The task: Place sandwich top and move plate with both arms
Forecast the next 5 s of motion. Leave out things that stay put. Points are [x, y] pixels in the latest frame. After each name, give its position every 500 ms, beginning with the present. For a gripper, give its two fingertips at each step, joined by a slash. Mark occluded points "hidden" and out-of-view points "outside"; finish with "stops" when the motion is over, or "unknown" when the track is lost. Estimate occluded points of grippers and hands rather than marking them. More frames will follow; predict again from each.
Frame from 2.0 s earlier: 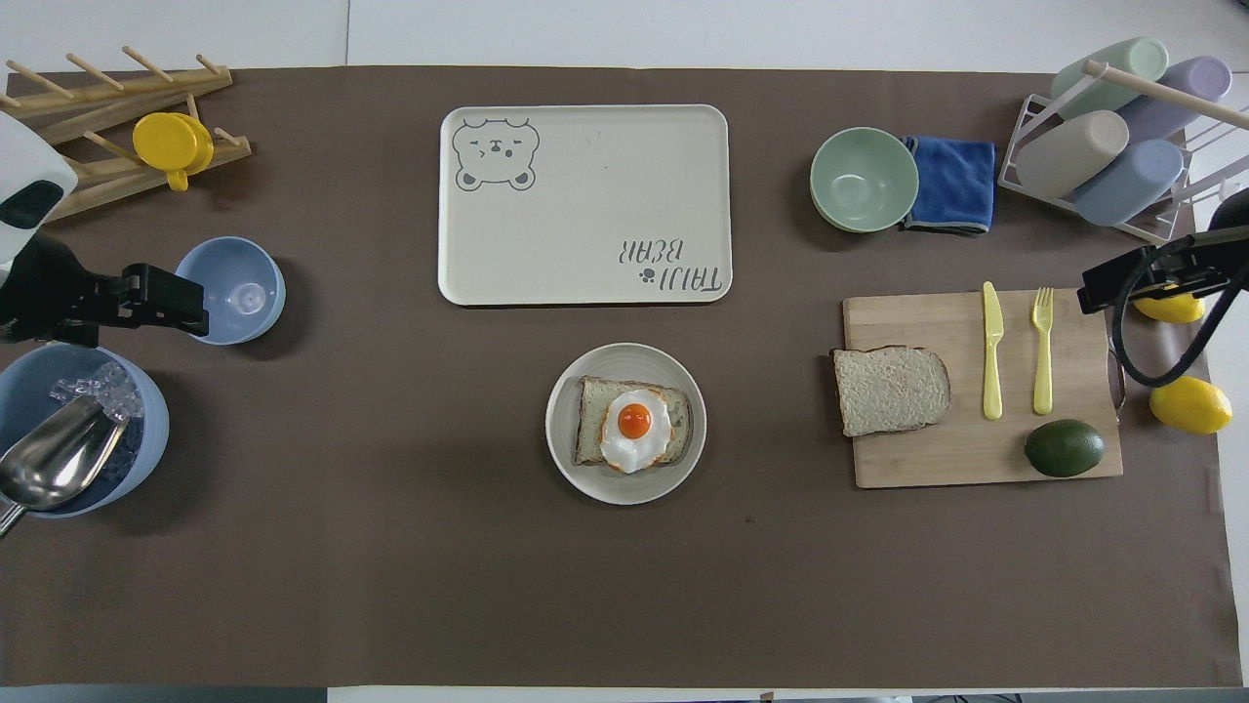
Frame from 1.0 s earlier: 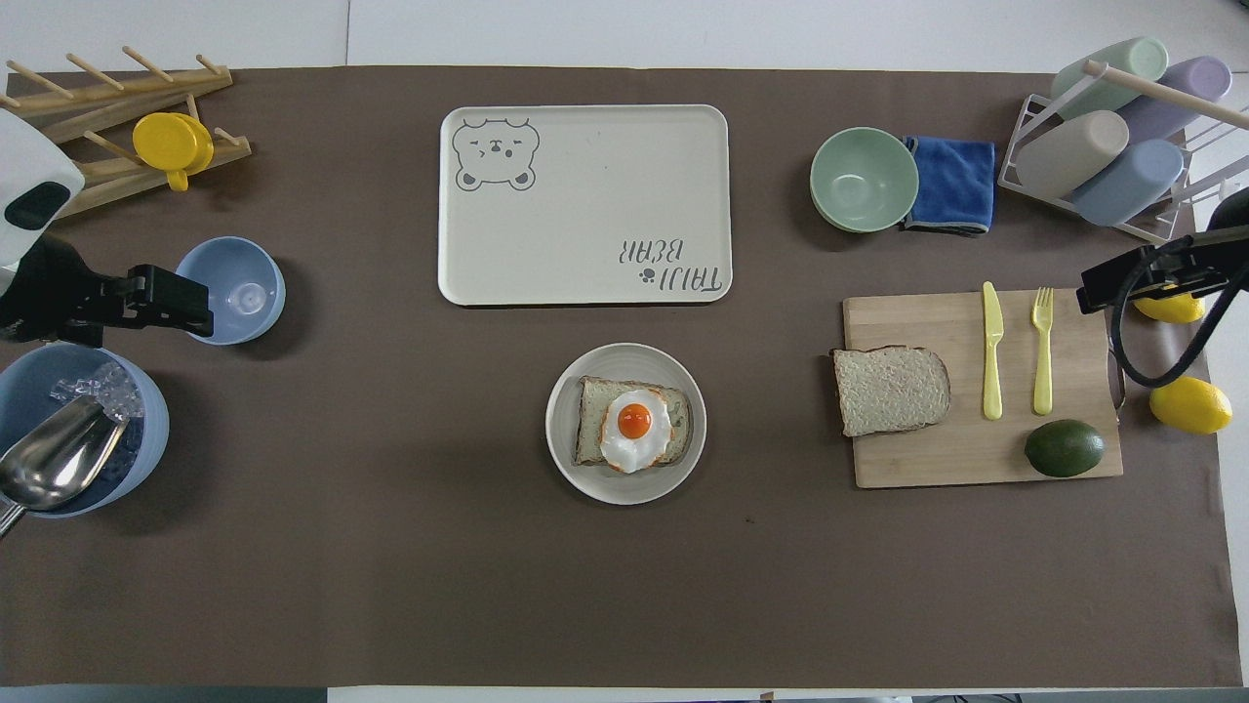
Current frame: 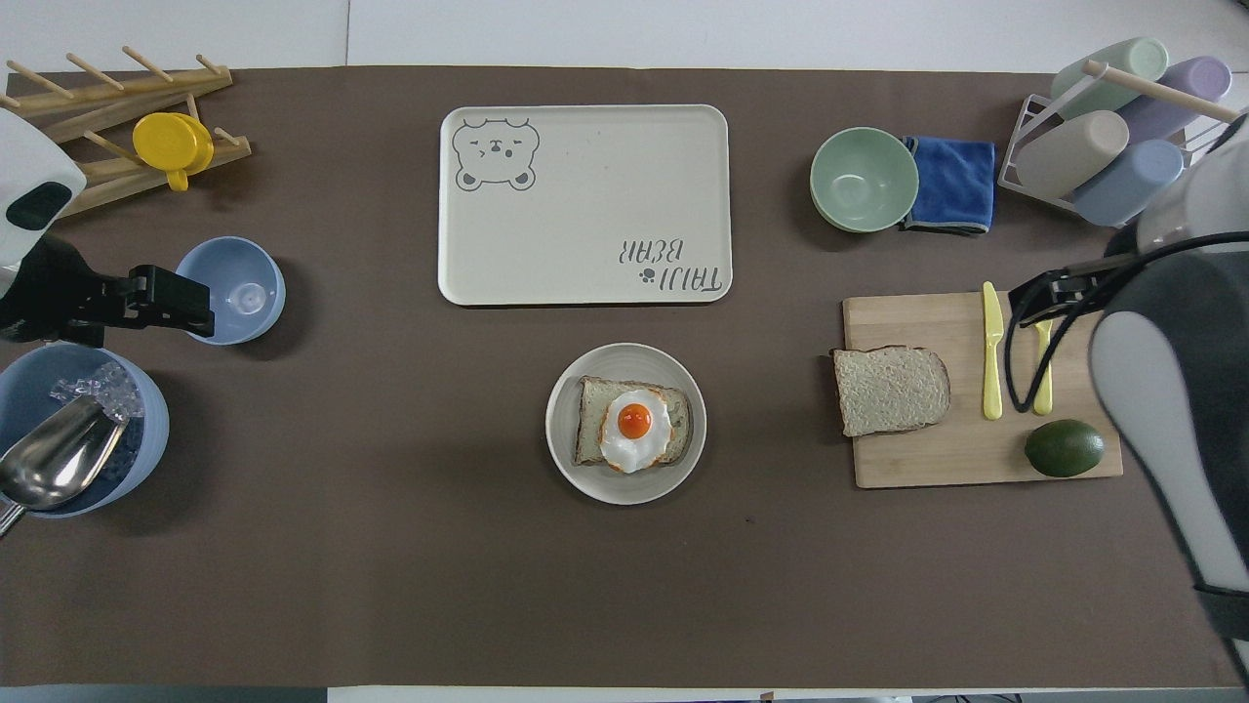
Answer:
plain bread slice: [890, 391] hidden [890, 391] [890, 391] [890, 391] [890, 391] [890, 391] [890, 391] hidden [751, 381] [659, 395]
robot's left gripper: [202, 321]/[97, 333] [202, 321]/[97, 333] [200, 321]/[95, 333] [198, 320]/[93, 333] [198, 320]/[92, 333] [196, 319]/[91, 332] [190, 318]/[85, 332] [190, 318]/[85, 332] [190, 318]/[85, 332] [167, 316]/[62, 333] [120, 314]/[16, 339]
robot's right gripper: [1117, 301]/[1017, 316] [895, 345]/[812, 362] [856, 377]/[785, 391] [885, 383]/[816, 393] [877, 388]/[825, 396] [876, 390]/[829, 398] [858, 394]/[848, 395] [864, 392]/[857, 393] [857, 375]/[850, 377] [734, 389]/[726, 391] [616, 412]/[609, 412]

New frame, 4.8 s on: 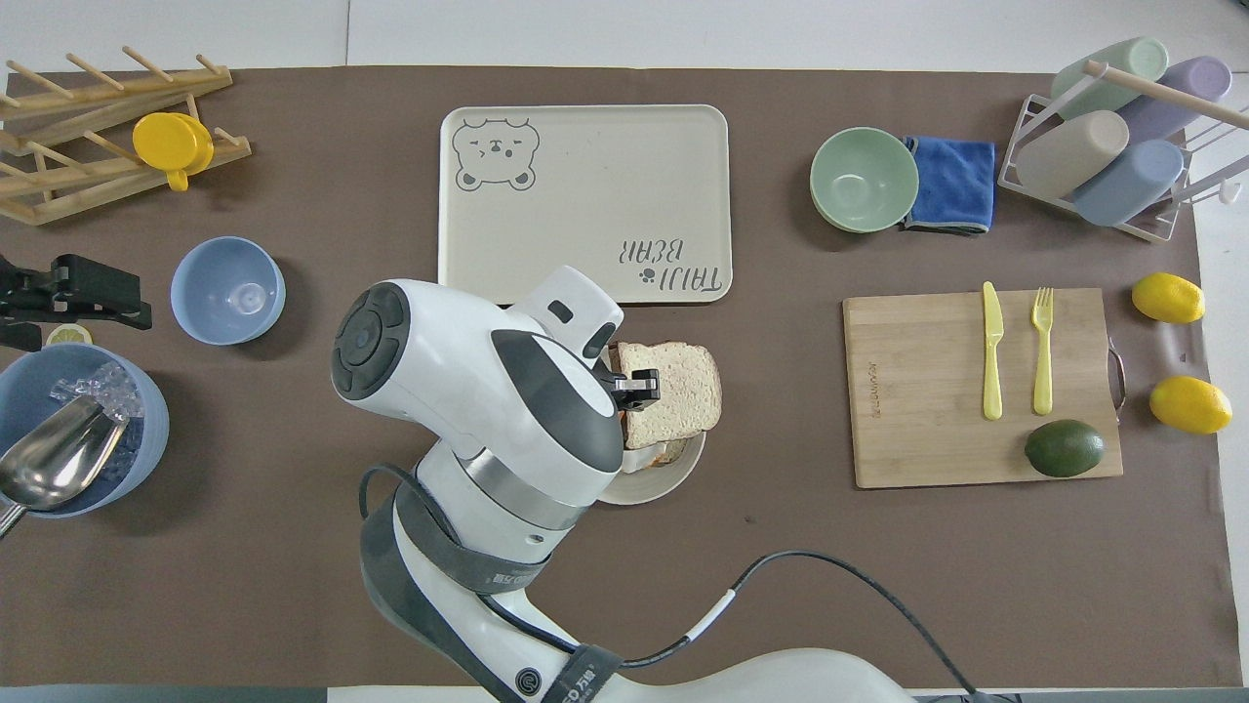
plain bread slice: [665, 392] [646, 400] [634, 399] stops
robot's left gripper: [138, 315]/[34, 336] [105, 315]/[1, 342] [106, 315]/[2, 342] [106, 315]/[2, 342] [106, 315]/[2, 342] [106, 315]/[2, 342] [107, 310]/[3, 336] [148, 318]/[50, 341] [271, 339]/[178, 347] [433, 368]/[352, 367] [521, 374]/[449, 369]
robot's right gripper: [641, 397]/[634, 398] [604, 413]/[597, 413] [609, 402]/[603, 402] [593, 409]/[587, 408] [588, 411]/[581, 410] [618, 413]/[566, 403] [624, 399]/[567, 388] [779, 316]/[690, 311] [982, 284]/[883, 275] [1157, 333]/[1048, 330] [1180, 361]/[1074, 365]

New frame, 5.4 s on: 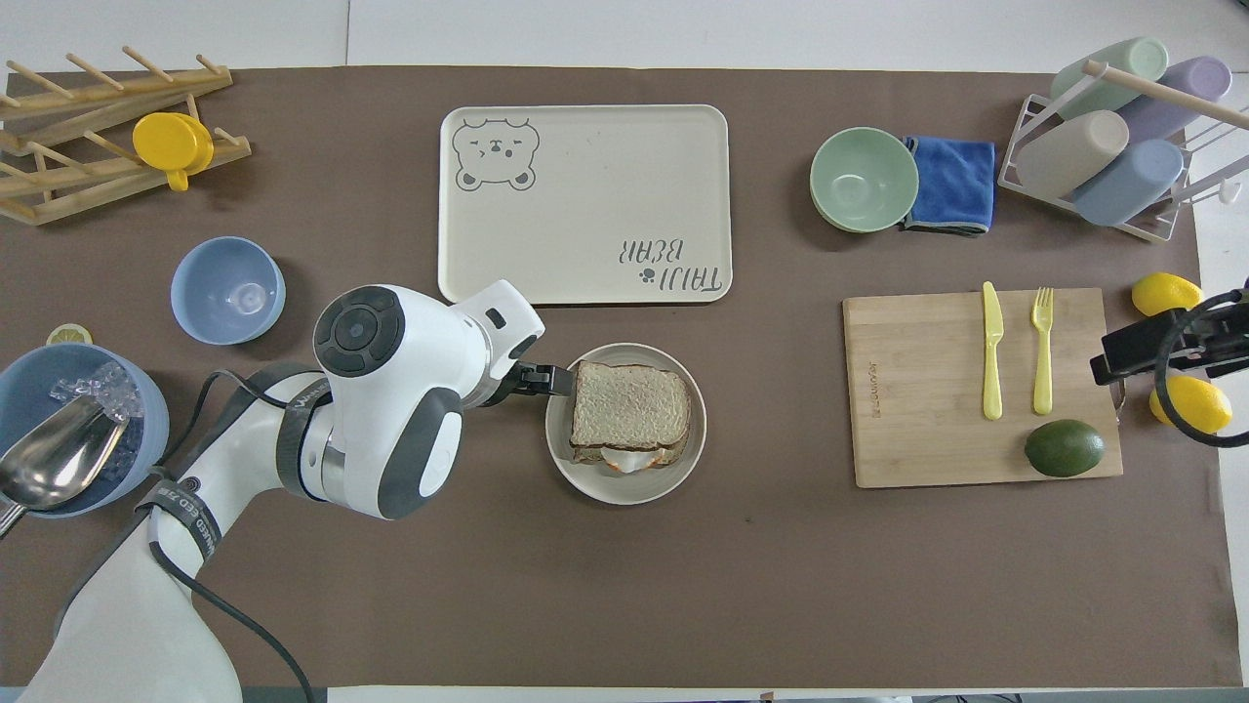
plain bread slice: [630, 406] [630, 406] [628, 404] [623, 397] [622, 377] [607, 301] [592, 211] [583, 174] [576, 168] stops
round white plate: [624, 424] [624, 424] [623, 422] [621, 415] [620, 397] [611, 325] [600, 236] [591, 199] [584, 192] stops
bread slice with fried egg: [632, 424] [632, 424] [630, 422] [627, 415] [626, 398] [616, 327] [606, 238] [597, 201] [590, 194] stops
robot's left gripper: [556, 381]/[489, 376] [557, 389]/[498, 383] [559, 392]/[510, 387] [553, 395]/[550, 395] [552, 390]/[549, 390] [534, 331]/[531, 331] [529, 236]/[526, 237] [517, 211]/[514, 212] [517, 208]/[514, 210] [530, 207]/[497, 221] [522, 208]/[464, 232]
robot's right gripper: [1207, 365]/[1101, 371] [1223, 356]/[1118, 362] [1245, 350]/[1142, 359] stops

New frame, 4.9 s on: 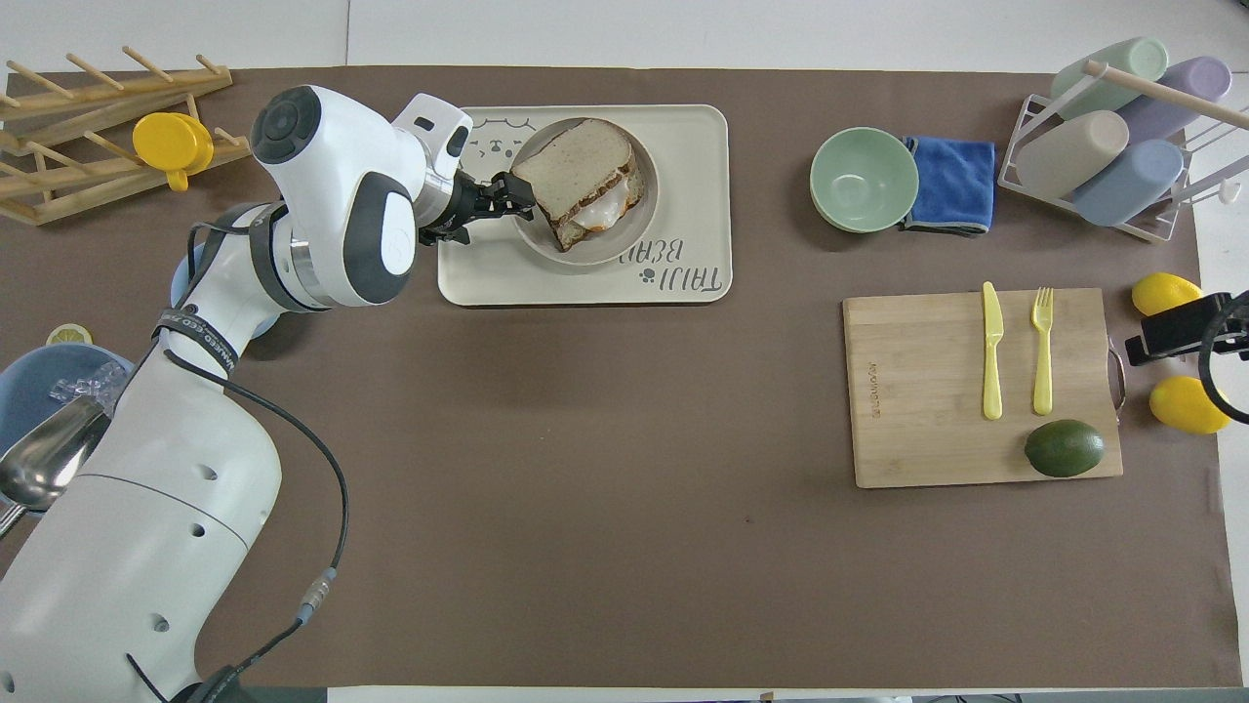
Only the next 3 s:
robot's left gripper: [526, 208]/[468, 231] [458, 201]/[393, 226] [367, 224]/[284, 240] [276, 263]/[179, 276] [208, 342]/[105, 349] [218, 348]/[115, 351] [195, 339]/[84, 341]

